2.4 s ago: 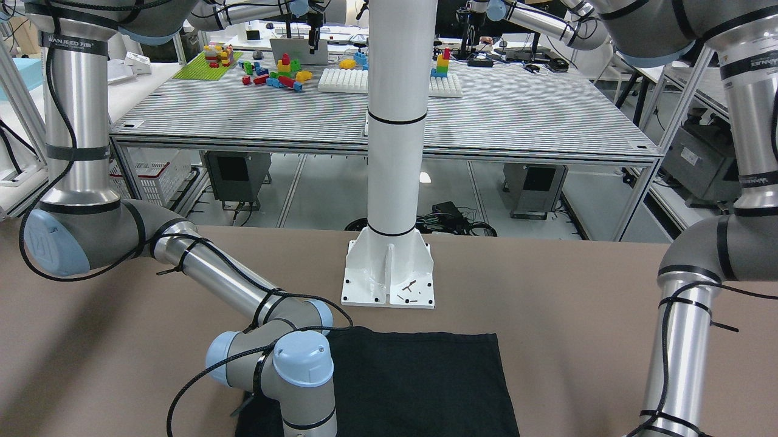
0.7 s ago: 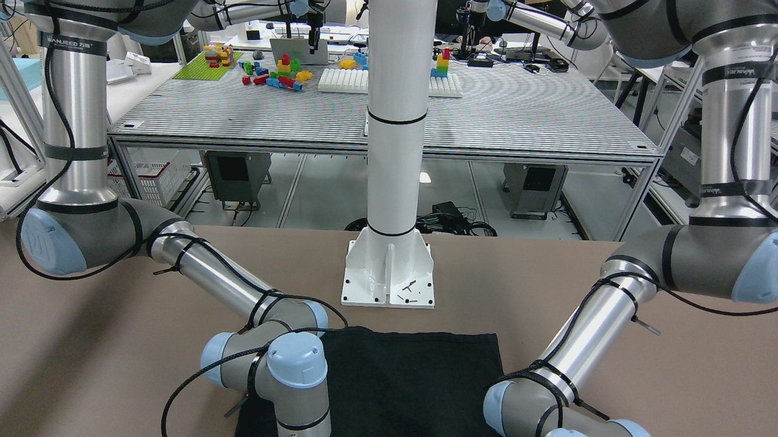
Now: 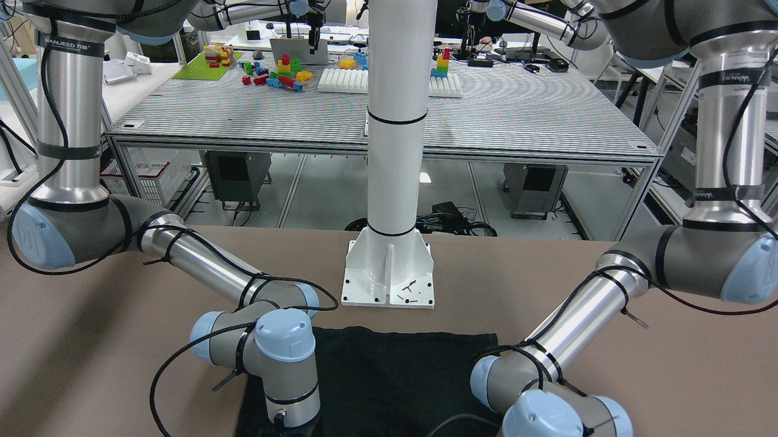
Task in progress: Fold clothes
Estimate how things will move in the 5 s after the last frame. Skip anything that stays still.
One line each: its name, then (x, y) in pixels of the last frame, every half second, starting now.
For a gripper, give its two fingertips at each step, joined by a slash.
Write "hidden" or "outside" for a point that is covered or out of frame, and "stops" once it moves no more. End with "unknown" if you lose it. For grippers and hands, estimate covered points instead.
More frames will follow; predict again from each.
left gripper: outside outside (266, 333)/(303, 345) (263, 329)/(292, 338) (260, 325)/(279, 329) (259, 322)/(270, 323) (263, 322)/(269, 323) (266, 316)/(271, 317) (268, 309)/(273, 309) stops
right gripper: outside outside (472, 352)/(507, 365) (474, 351)/(509, 364) (477, 349)/(511, 363) (479, 348)/(513, 362) (479, 347)/(514, 361) (485, 342)/(511, 351) (492, 336)/(506, 340) (492, 335)/(503, 338) (492, 335)/(499, 337)

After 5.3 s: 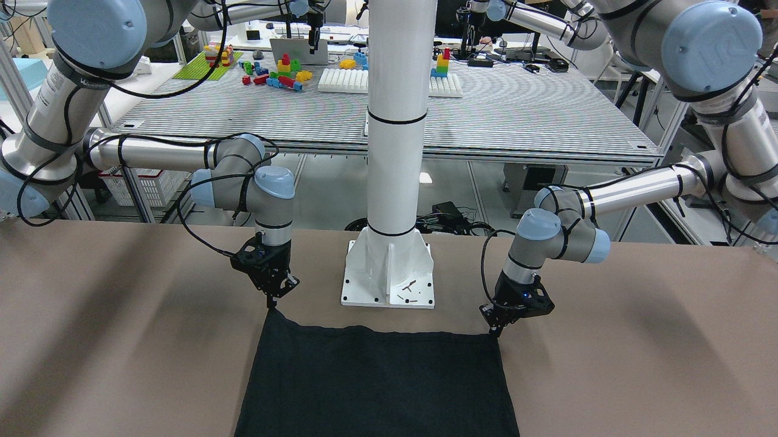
black cloth garment: (377, 384) (377, 382) (374, 390) (371, 400) (368, 411) (316, 423) (265, 433) hidden hidden hidden hidden
left gripper: (270, 308)/(274, 308) (271, 302)/(276, 302) (258, 329)/(263, 329) (242, 363)/(248, 363) (227, 397)/(233, 397) outside outside outside outside outside outside
right gripper: (492, 335)/(497, 336) (488, 323)/(493, 324) (495, 352)/(501, 354) (505, 391)/(511, 393) (515, 431)/(521, 433) outside outside outside outside outside outside

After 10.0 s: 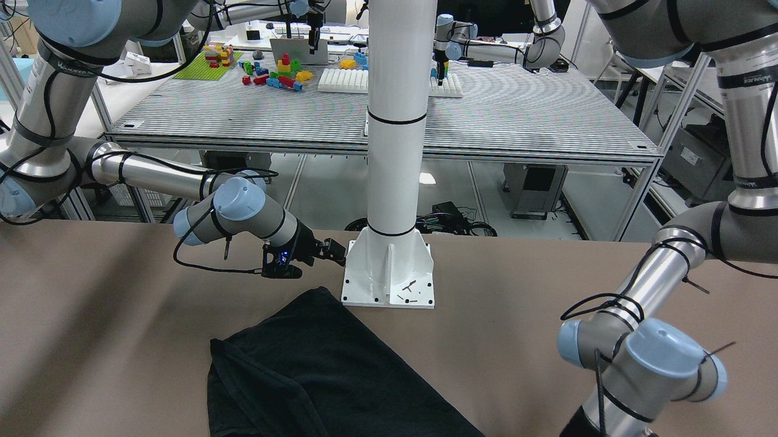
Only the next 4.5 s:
black cloth garment: (321, 380) (321, 380) (321, 380) (321, 380) (324, 380) (339, 383) (354, 387) (366, 395) (372, 401) (373, 403)
left gripper: (339, 263)/(345, 259) (318, 278)/(338, 276) (299, 292)/(330, 293) (297, 295)/(329, 297) (295, 298)/(326, 302) (292, 304)/(324, 308) (288, 310)/(320, 315) (282, 320)/(313, 325) (279, 330)/(312, 335) (294, 344)/(330, 349)

